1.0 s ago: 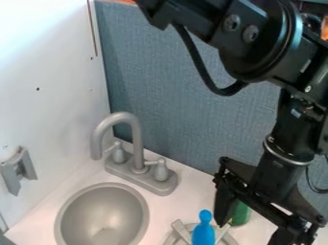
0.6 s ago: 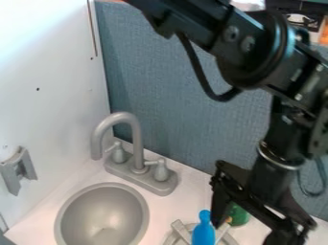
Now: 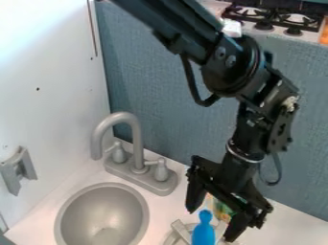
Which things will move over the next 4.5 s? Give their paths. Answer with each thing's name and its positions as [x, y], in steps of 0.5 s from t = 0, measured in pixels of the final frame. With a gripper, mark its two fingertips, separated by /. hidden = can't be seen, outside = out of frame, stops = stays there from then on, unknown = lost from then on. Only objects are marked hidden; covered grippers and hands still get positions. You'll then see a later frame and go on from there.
blue plastic bottle: [204, 232] [204, 232] [202, 232] [179, 233] [142, 234] [116, 235] [130, 232] [133, 234] stops
black robot gripper: [190, 212]/[228, 241] [183, 215]/[218, 241] [185, 222]/[210, 238] [169, 230]/[186, 238] [133, 235]/[151, 242] [106, 237]/[124, 243] [118, 230]/[133, 236] [121, 233]/[138, 240] [116, 227]/[146, 240] [151, 181]/[184, 203]

